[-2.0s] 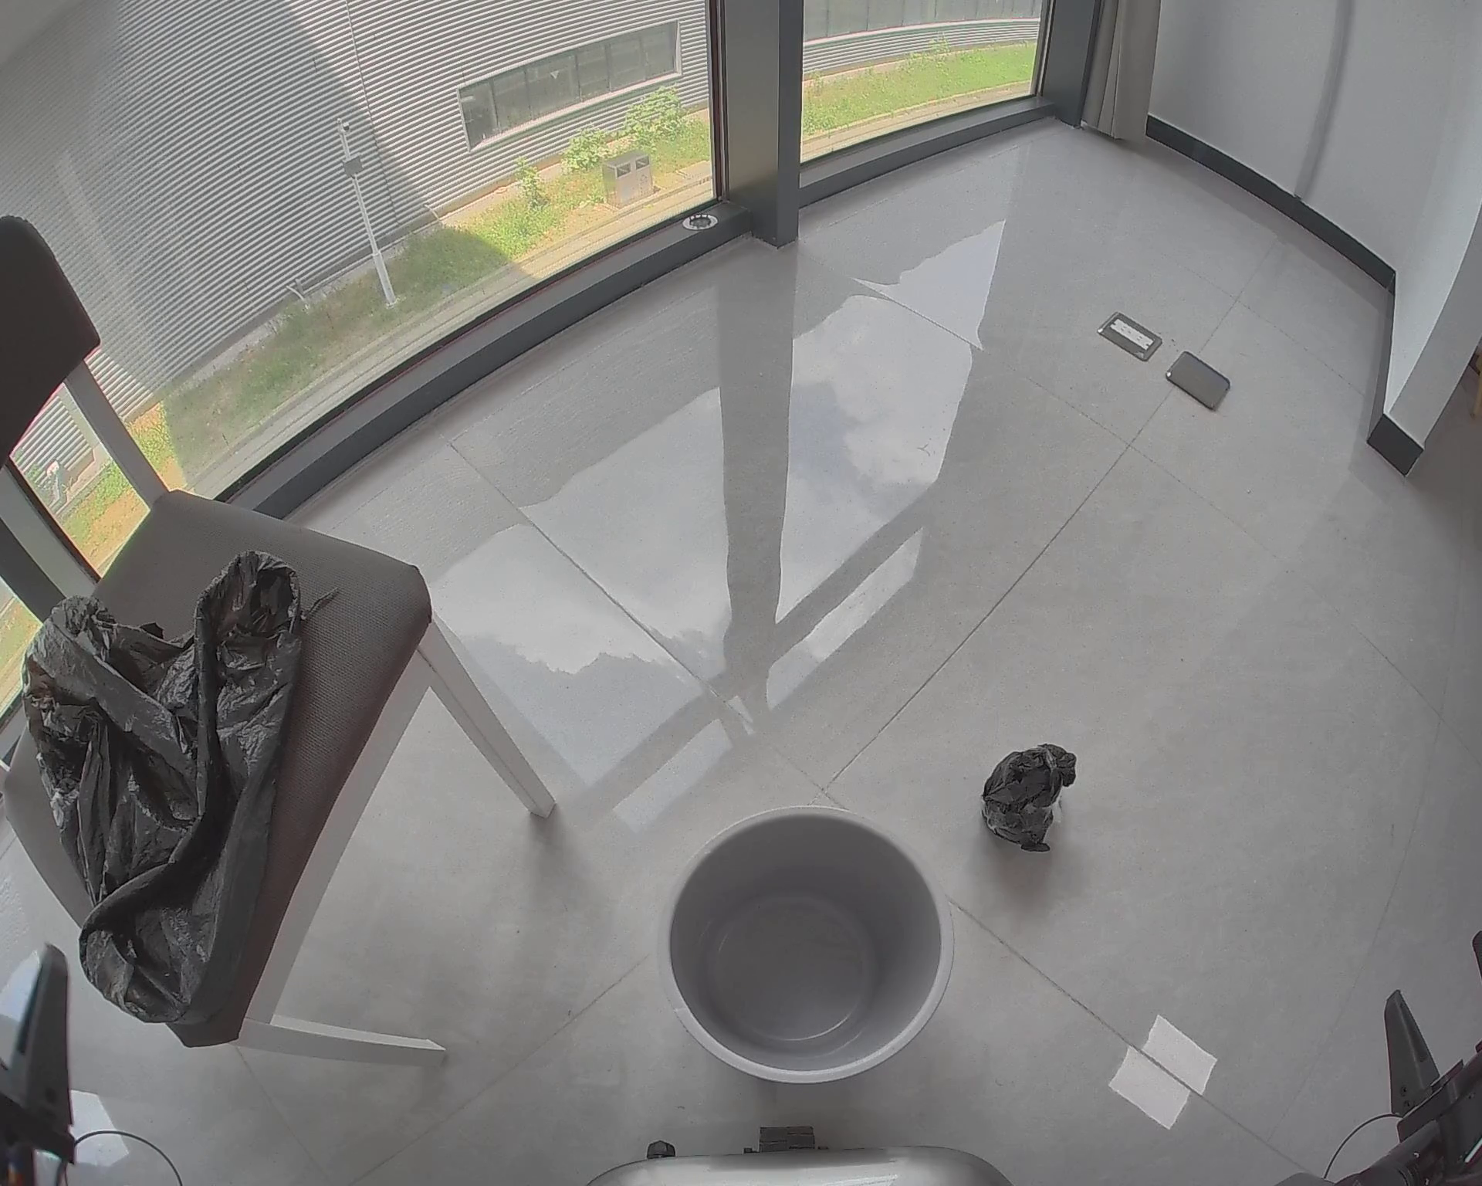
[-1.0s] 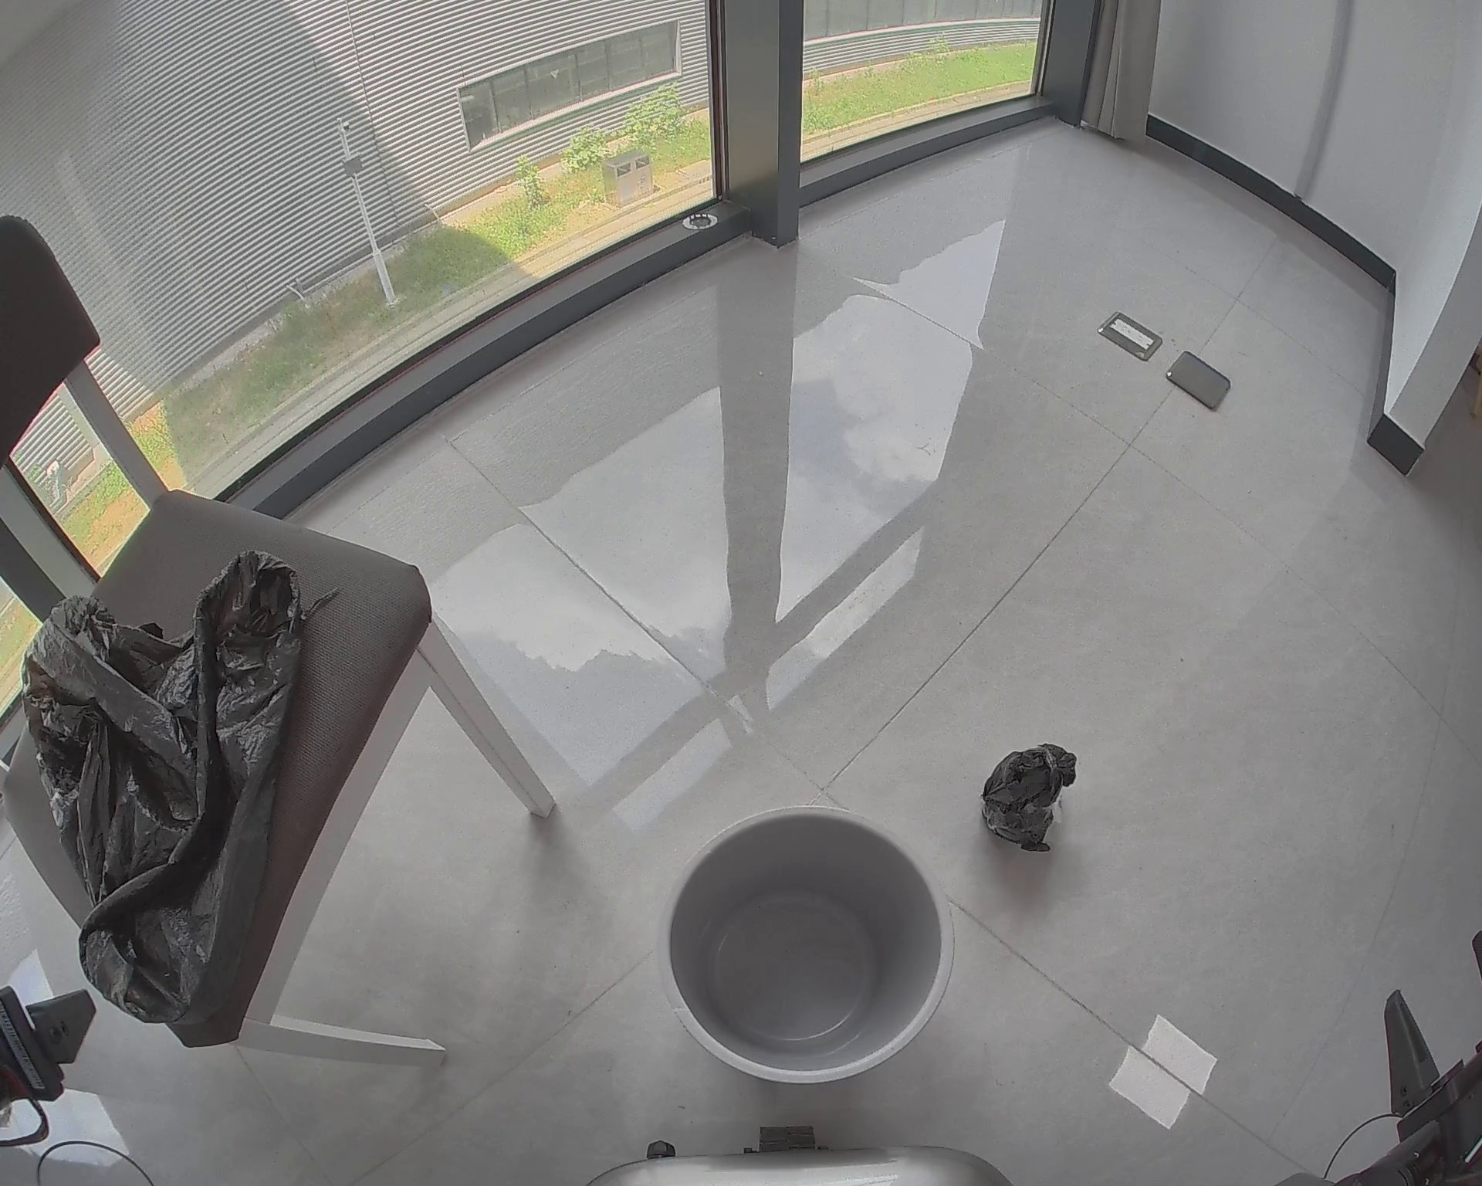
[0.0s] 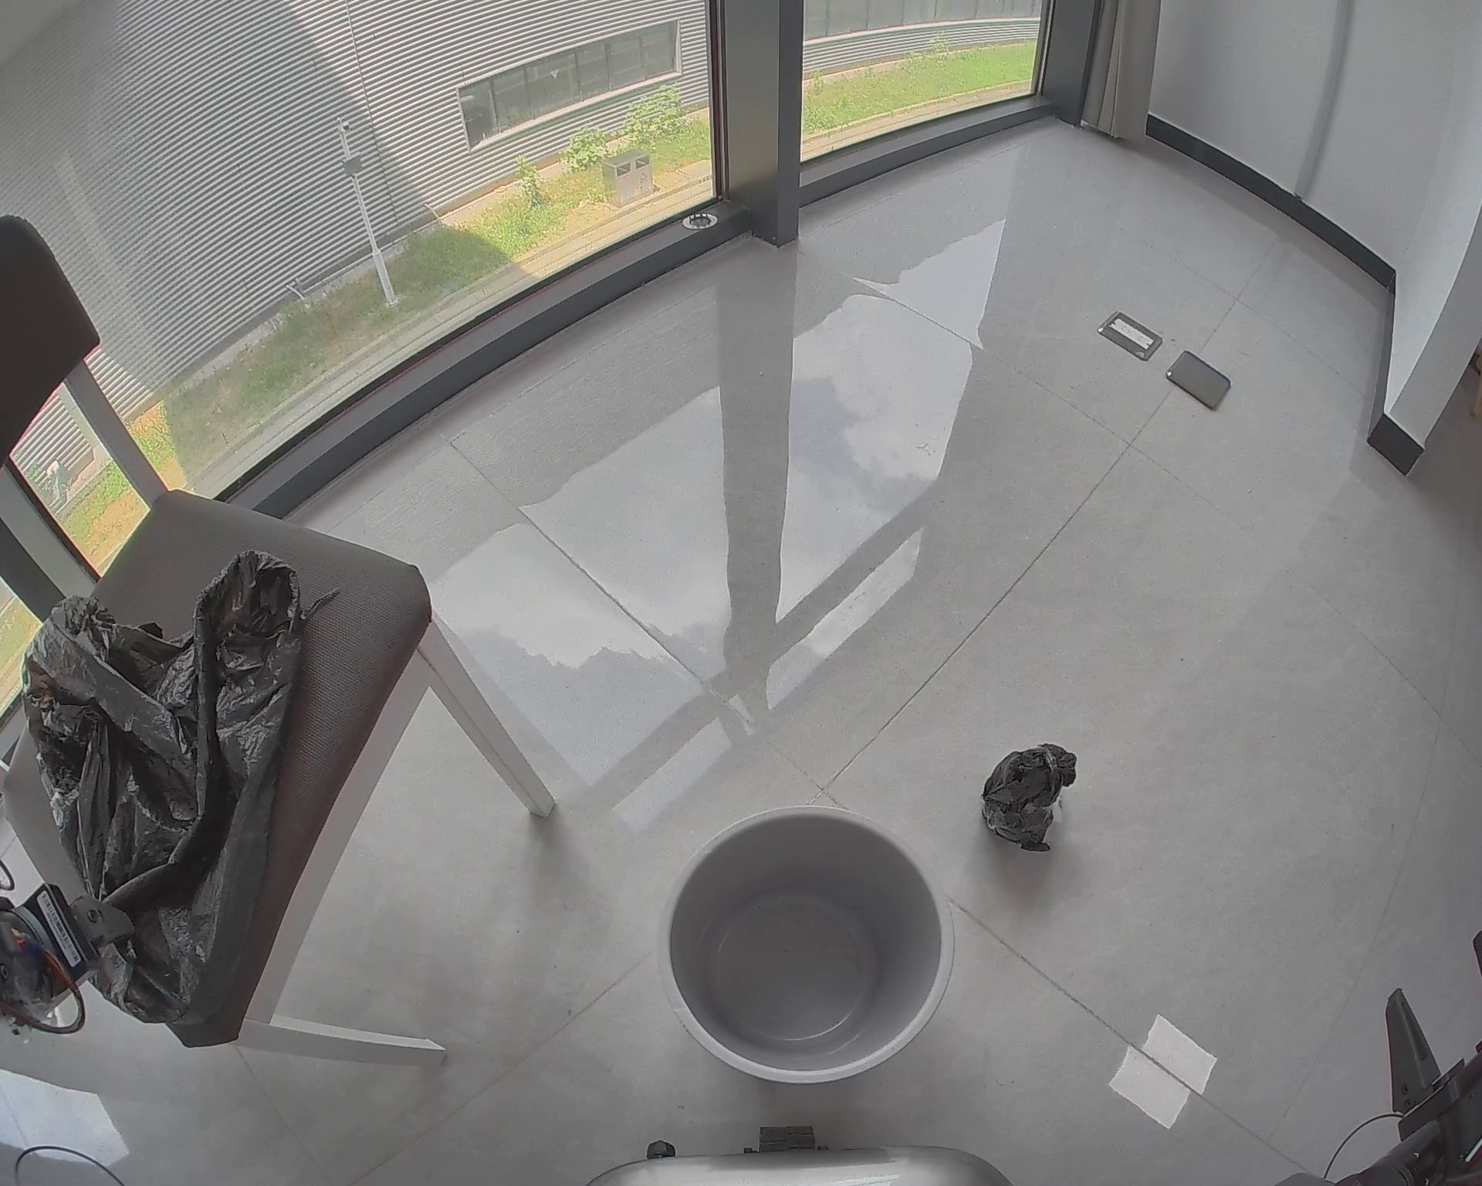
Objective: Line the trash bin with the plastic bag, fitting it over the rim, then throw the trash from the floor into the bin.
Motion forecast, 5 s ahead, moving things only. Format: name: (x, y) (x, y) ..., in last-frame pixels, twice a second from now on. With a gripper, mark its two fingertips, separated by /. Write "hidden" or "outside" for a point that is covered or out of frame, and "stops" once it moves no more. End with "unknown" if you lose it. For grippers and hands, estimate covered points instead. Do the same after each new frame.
black plastic bag: (169, 769) (169, 769) (168, 772) (180, 739) (199, 679) (188, 574) (274, 414) (454, 362) (536, 397) (618, 433) (627, 440)
robot's left gripper: (48, 992)/(120, 936) (63, 1008)/(133, 951) (88, 1005)/(159, 950) (125, 966)/(130, 962) (64, 775)/(68, 772) (20, 557)/(25, 552) (103, 174)/(109, 166) (409, 175)/(420, 169) (516, 200)/(531, 194) (536, 190)/(551, 184) (538, 179)/(553, 173)
robot's right gripper: (1401, 987)/(1479, 937) (1401, 987)/(1479, 937) (1401, 987)/(1479, 937) (1399, 989)/(1478, 937) (1392, 998)/(1473, 936) (1423, 924)/outside (1313, 858)/(1387, 788) (1061, 762)/(1170, 706) (890, 769)/(1015, 708) (823, 660)/(949, 619) (707, 634)/(837, 597)

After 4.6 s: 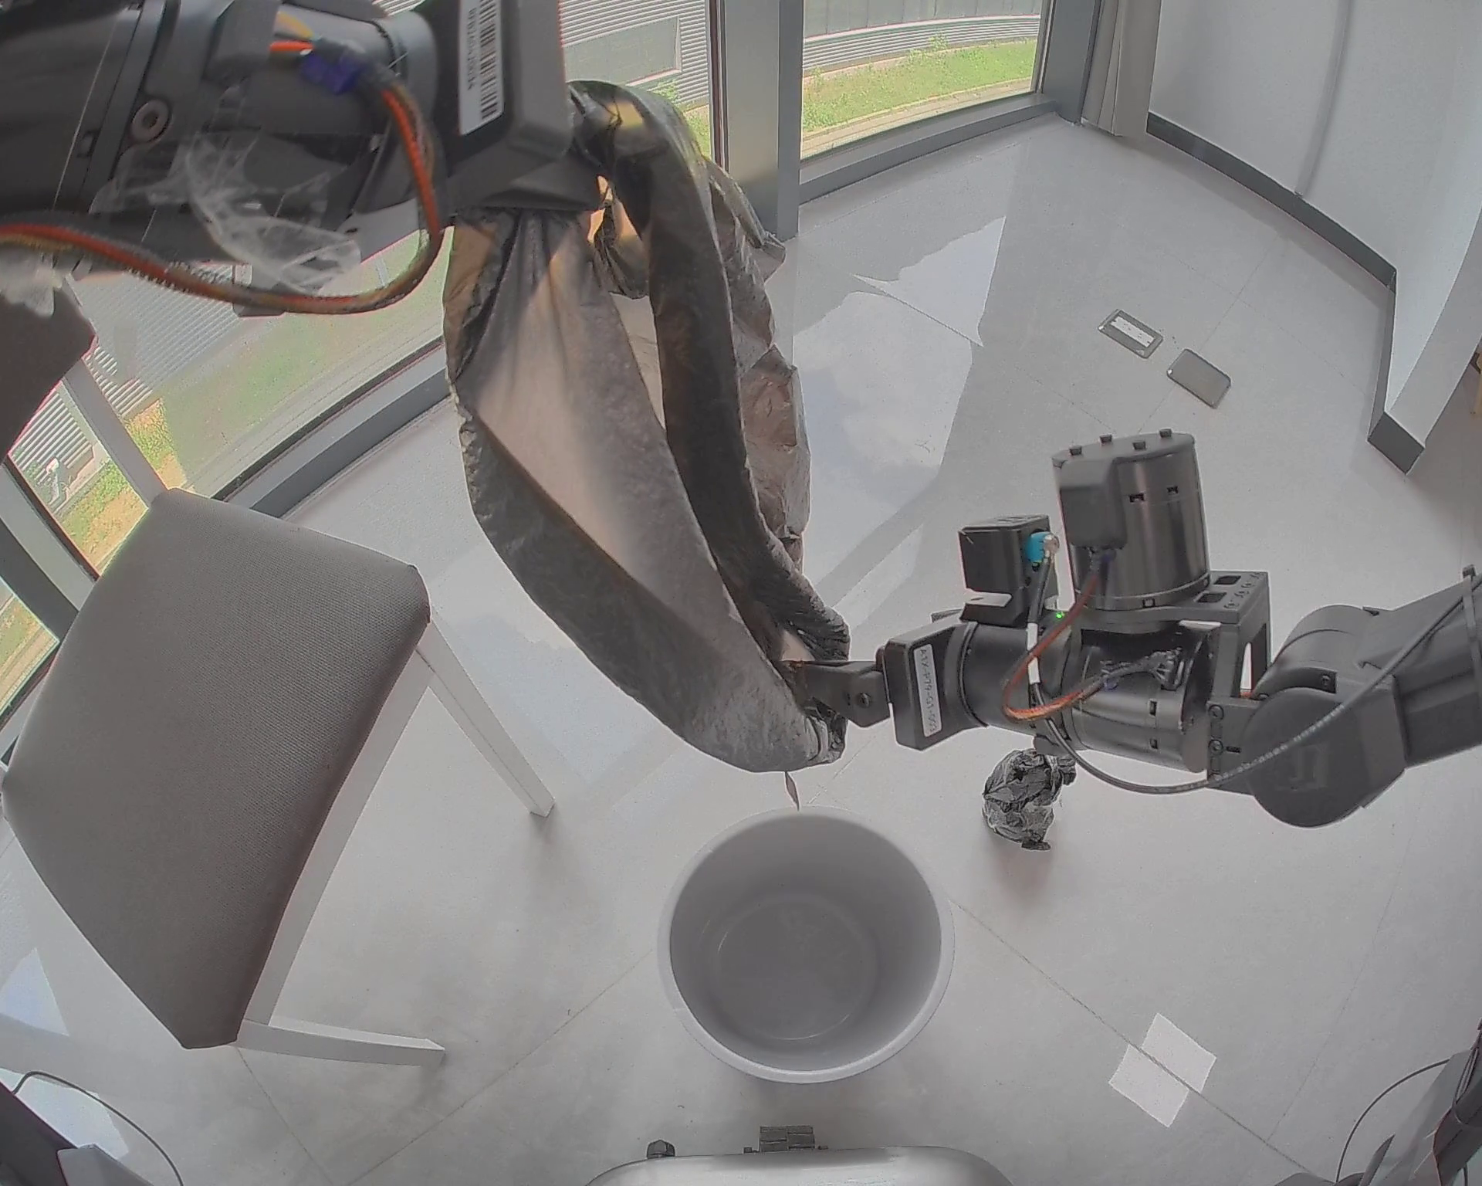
black plastic bag: (634, 440) (625, 440) (615, 440) (617, 447) (653, 573) (683, 802) (714, 1010) (810, 1048) (871, 1034) (828, 942) (805, 937)
robot's left gripper: (533, 186)/(547, 180) (538, 178)/(554, 171) (564, 197)/(580, 191) (534, 195)/(549, 189) (418, 317)/(432, 314) (353, 798)/(365, 804) (493, 950)/(506, 957) (693, 965)/(705, 970) (748, 925)/(758, 927) (636, 823)/(645, 823) (600, 888)/(608, 889)
robot's right gripper: (813, 645)/(939, 607) (688, 646)/(818, 607) (703, 710)/(825, 667) (786, 693)/(792, 691) (947, 885)/(952, 881) (1032, 1063)/(1037, 1058) (969, 1094)/(974, 1089) (999, 1103)/(1004, 1099) (1053, 1101)/(1058, 1097) (1041, 973)/(1046, 970) (1010, 890)/(1015, 888)

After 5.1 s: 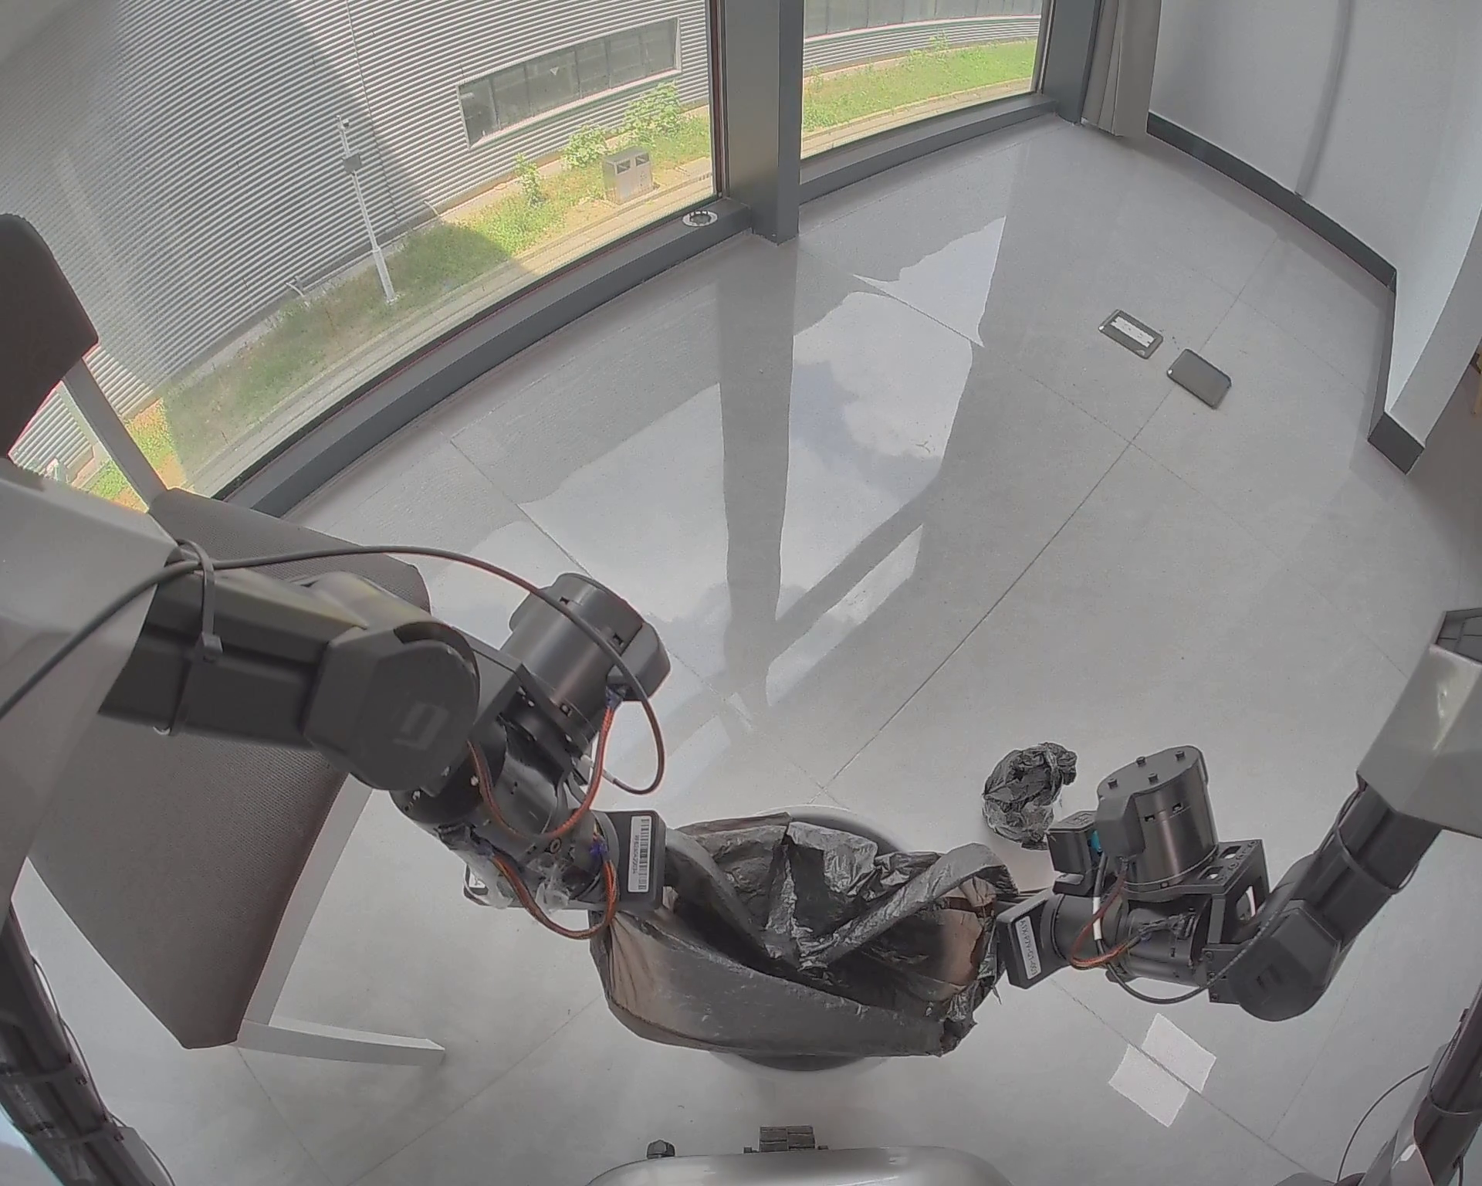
black plastic bag: (801, 938) (799, 973) (798, 979) (791, 974) (783, 970) (778, 970) (776, 969) (786, 976) (798, 991) stops
robot's left gripper: (605, 904)/(613, 905) (612, 934)/(620, 934) (622, 941)/(631, 942) (617, 929)/(625, 930) (612, 913)/(620, 914) (574, 894)/(640, 899) (506, 840)/(651, 841) (477, 790)/(629, 782) (471, 784)/(624, 775) (470, 785)/(623, 776) (456, 794)/(608, 785)
robot's right gripper: (998, 896)/(1003, 893) (995, 942)/(1000, 940) (963, 963)/(1019, 933) (895, 918)/(993, 856) (855, 972)/(946, 892) (847, 992)/(933, 905) (856, 1000)/(926, 901) (873, 982)/(937, 887) (865, 924)/(879, 905) (891, 908)/(895, 904) (846, 1001)/(958, 955)

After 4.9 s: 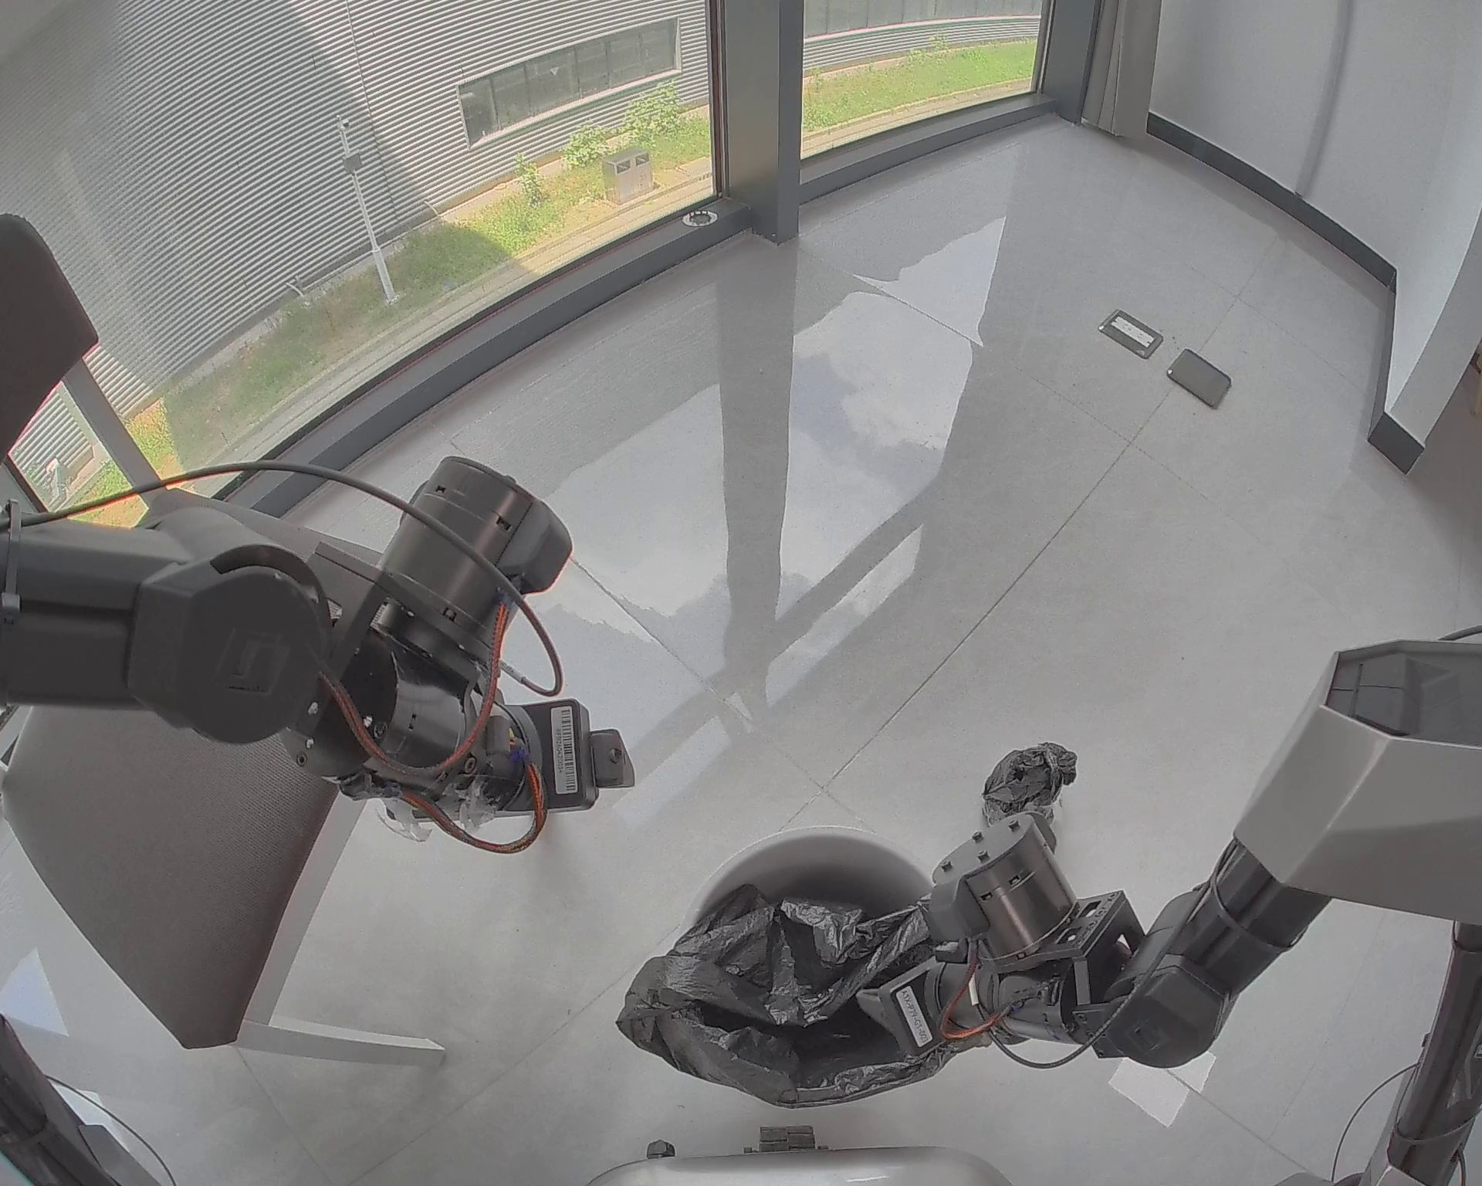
black plastic bag: (799, 1001) (799, 1001) (799, 1001) (799, 1001) (799, 1001) (800, 999) (808, 983) (822, 947) stops
robot's left gripper: (458, 792)/(610, 784) (454, 794)/(606, 785) (450, 789)/(603, 778) (445, 783)/(599, 771) (443, 782)/(597, 769) (442, 782)/(597, 769) (439, 781)/(593, 768) (422, 801)/(575, 790) (411, 812)/(565, 804) (489, 841)/(651, 860) (673, 886)/(821, 928)
robot's right gripper: (863, 991)/(949, 949) (788, 972)/(910, 952) (803, 977)/(925, 962) (809, 971)/(930, 969) (808, 936)/(922, 941) (860, 927)/(865, 927) (859, 852)/(865, 852) (841, 743)/(847, 745) (776, 690)/(872, 713) (791, 751)/(910, 770) (903, 753)/(1025, 766)

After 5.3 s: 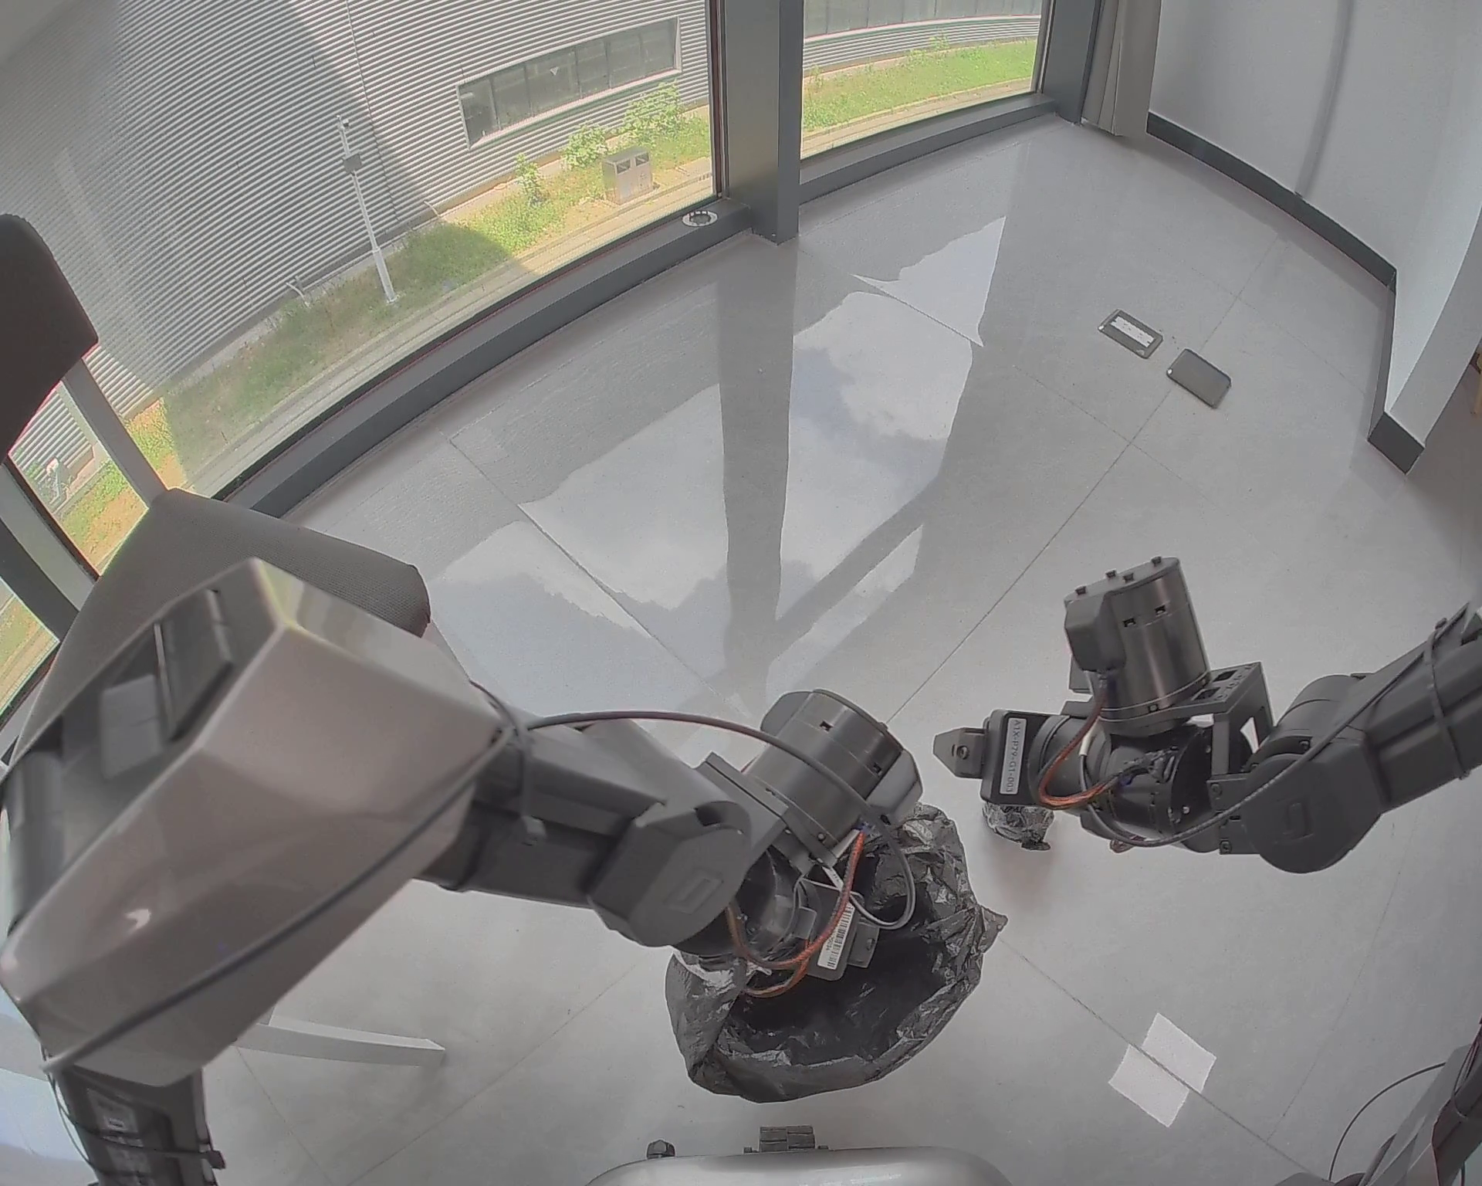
robot's left gripper: (713, 899)/(848, 943) (705, 876)/(828, 910) (710, 876)/(830, 908) (718, 882)/(829, 912) (784, 899)/(789, 901) (751, 864)/(757, 865) (691, 819)/(697, 820) (662, 790)/(668, 791) (603, 774)/(721, 783) (576, 718)/(710, 724) (561, 663)/(707, 664)
robot's right gripper: (959, 725)/(1080, 742) (974, 705)/(1095, 723) (974, 699)/(1095, 716) (974, 696)/(1095, 713) (981, 692)/(1101, 711) (987, 684)/(1106, 702) (989, 688)/(1108, 705) (989, 697)/(1109, 713) (998, 708)/(1116, 721) (1021, 725)/(1127, 718) (1014, 792)/(1105, 775)

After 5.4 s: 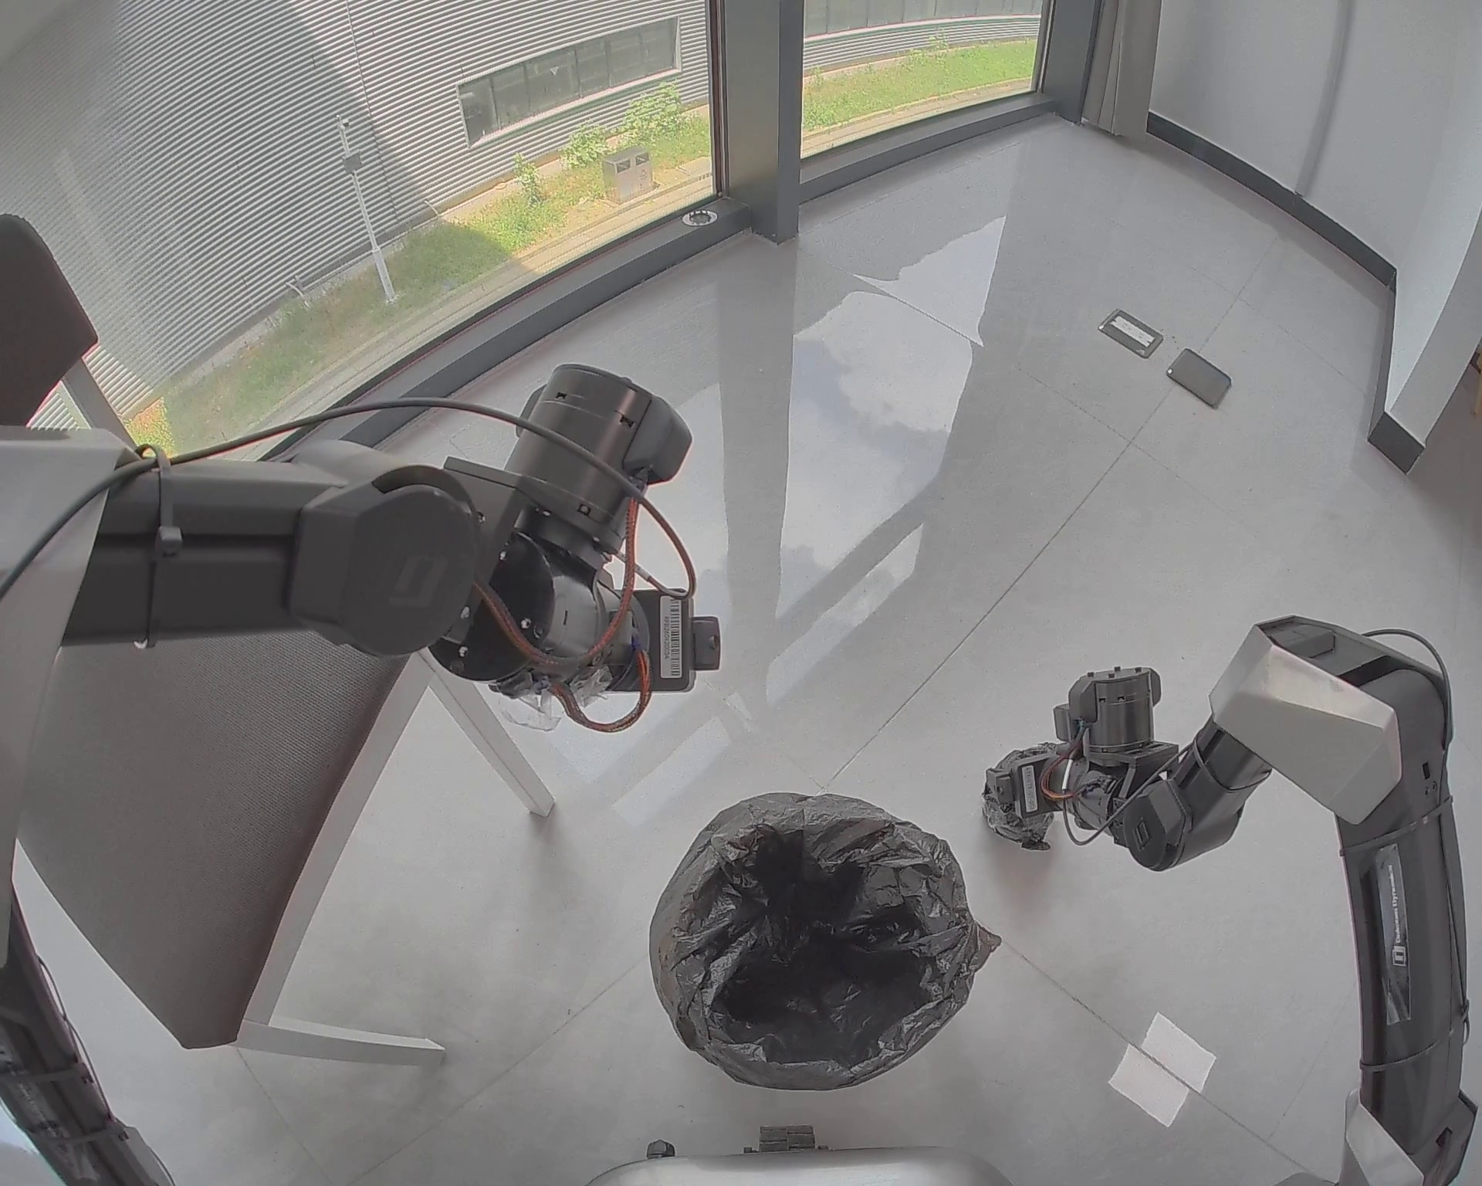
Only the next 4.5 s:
crumpled black and white trash bundle: (1026, 797) (1026, 797) (1026, 797) (1026, 797) (1026, 788) (1033, 725) (941, 842) (850, 959) (855, 959) (801, 968)
robot's left gripper: (542, 654)/(693, 655) (535, 645)/(690, 646) (539, 644)/(695, 645) (546, 647)/(703, 650) (536, 675)/(693, 685) (485, 730)/(643, 756) (462, 736)/(622, 766) (465, 721)/(625, 749) (447, 707)/(609, 732) (402, 646)/(558, 658)
robot's right gripper: (1003, 757)/(1088, 740) (997, 757)/(1080, 740) (1003, 759)/(1075, 744) (1040, 759)/(1044, 758) (1069, 731)/(1074, 730) (1064, 675)/(1069, 673) (952, 802)/(959, 798) (865, 927)/(871, 922) (839, 925)/(887, 890) (897, 836)/(1005, 781)

